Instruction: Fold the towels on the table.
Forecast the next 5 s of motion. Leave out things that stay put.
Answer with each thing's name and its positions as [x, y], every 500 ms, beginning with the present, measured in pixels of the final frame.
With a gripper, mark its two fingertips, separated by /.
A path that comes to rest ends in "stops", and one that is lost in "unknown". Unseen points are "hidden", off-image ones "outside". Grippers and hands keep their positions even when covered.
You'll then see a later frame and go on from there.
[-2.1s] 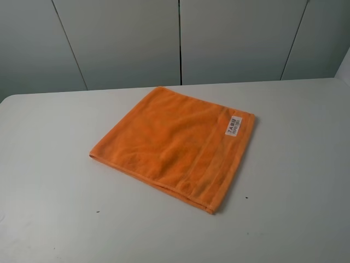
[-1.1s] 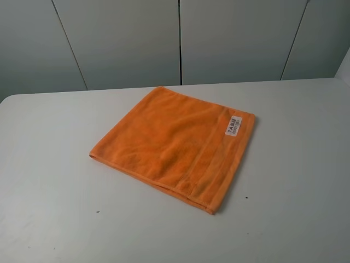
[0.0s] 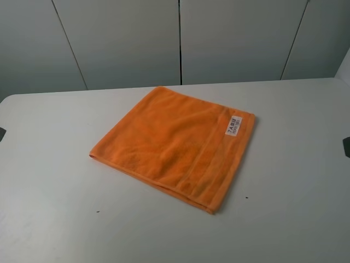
left gripper: outside [27, 139]/[59, 141] [38, 152]/[71, 156] [44, 159]/[76, 162] [53, 161]/[83, 163] [56, 165]/[85, 165] [60, 167]/[88, 167] [65, 168]/[93, 168] [68, 172]/[95, 172] [68, 173]/[96, 173] [91, 160]/[98, 162]
right gripper: outside [261, 184]/[285, 189] [217, 228]/[244, 230] [198, 235]/[219, 236] [184, 226]/[202, 227] [183, 227]/[200, 227] [184, 231]/[201, 231] [185, 231]/[202, 232] [185, 232]/[202, 232] [186, 232]/[203, 232] [197, 211]/[205, 209]

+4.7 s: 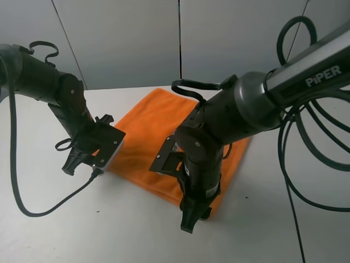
orange towel: [177, 149] [177, 148] [177, 147] [176, 136] [176, 130] [178, 122] [184, 117] [189, 113] stops
left gripper: [86, 164]/[97, 166] [95, 157]/[98, 159] [98, 156]/[102, 157] [100, 143]/[104, 145] [105, 130]/[109, 133] [110, 109]/[114, 112] [122, 104]/[126, 106] [133, 99]/[137, 100] [138, 99]/[142, 100] [140, 100]/[143, 102] [141, 102]/[140, 101]
right gripper: [192, 221]/[205, 216] [200, 203]/[205, 203] [207, 204]/[212, 203] [229, 161]/[234, 161] [240, 144]/[244, 144] [240, 114]/[244, 114] [241, 108]/[245, 108] [243, 102]/[247, 103] [243, 104]/[246, 105] [241, 108]/[244, 109] [239, 109]/[247, 112]

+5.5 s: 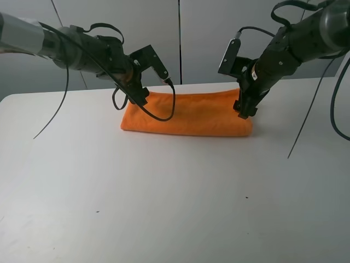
orange towel: [188, 113] [188, 113] [188, 113] [188, 114] [189, 115] [190, 115] [190, 116] [190, 116] [188, 116] [186, 116] [179, 115]
left gripper: [143, 104]/[135, 99] [138, 106]/[120, 101] [132, 108]/[105, 104] [134, 118]/[109, 114] [135, 124]/[111, 120] [136, 128]/[113, 125] stops
right gripper: [237, 110]/[250, 114] [235, 107]/[259, 107] [232, 105]/[267, 99] [226, 110]/[259, 109] [227, 108]/[256, 111] [226, 107]/[253, 114] [227, 109]/[254, 118] [216, 110]/[252, 114] [220, 112]/[239, 110] [219, 111]/[228, 107] [202, 103]/[210, 100]

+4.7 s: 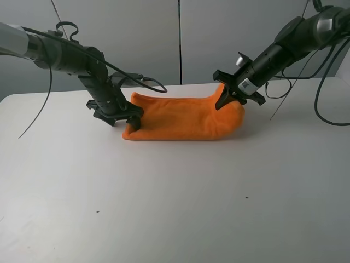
orange towel: [185, 117] [174, 114] [162, 114] [159, 116] stops
left gripper: [137, 129]/[113, 126] [137, 129]/[113, 126] [137, 129]/[113, 126] [137, 129]/[113, 126] [128, 113]/[102, 109] [110, 80]/[80, 75] [97, 57]/[63, 52] [82, 53]/[46, 50] [56, 50]/[15, 49] outside outside
right gripper: [217, 109]/[225, 105] [191, 99]/[198, 96] [166, 99]/[173, 98] [155, 104]/[163, 104] [151, 102]/[161, 108] [144, 91]/[159, 106] [122, 86]/[145, 111] [125, 85]/[153, 107] [203, 57]/[236, 73] [295, 53]/[335, 68] outside

